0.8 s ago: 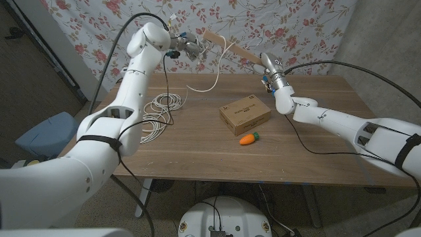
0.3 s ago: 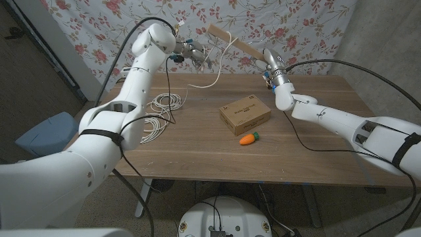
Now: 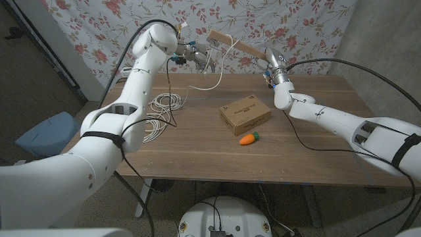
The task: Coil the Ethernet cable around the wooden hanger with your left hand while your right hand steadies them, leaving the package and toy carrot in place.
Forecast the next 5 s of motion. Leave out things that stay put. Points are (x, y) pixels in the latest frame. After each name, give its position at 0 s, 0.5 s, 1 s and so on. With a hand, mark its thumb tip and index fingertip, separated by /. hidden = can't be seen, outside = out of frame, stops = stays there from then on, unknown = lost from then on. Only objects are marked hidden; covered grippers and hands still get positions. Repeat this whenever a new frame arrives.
wooden hanger: (240, 47) (241, 49) (245, 51) (251, 51) (257, 51) (261, 47) (261, 48) (263, 52) (263, 61) (257, 71) (253, 83)
left robot hand: (210, 59)/(214, 69) (214, 58)/(219, 70) (221, 59)/(220, 67) (221, 58)/(223, 65) (221, 57)/(226, 63) (223, 45)/(218, 62) (217, 44)/(213, 62) (203, 41)/(196, 54) (196, 33)/(191, 46) (192, 30)/(189, 43) (189, 30)/(186, 43)
right robot hand: (259, 62)/(266, 54) (260, 62)/(268, 54) (264, 62)/(272, 53) (269, 61)/(277, 53) (275, 61)/(282, 53) (279, 61)/(287, 53) (279, 62)/(287, 53) (282, 65)/(289, 57) (280, 73)/(289, 64) (274, 83)/(284, 72) (271, 94)/(279, 82)

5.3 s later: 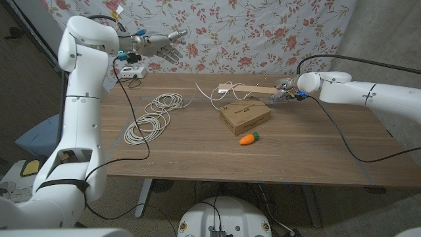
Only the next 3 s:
wooden hanger: (251, 90) (252, 98) (255, 101) stops
right robot hand: (270, 99)/(276, 87) (271, 105)/(276, 93) (272, 107)/(276, 94) (268, 106)/(274, 91) (268, 91)/(272, 83) (268, 73)/(271, 73) (268, 55)/(269, 63)

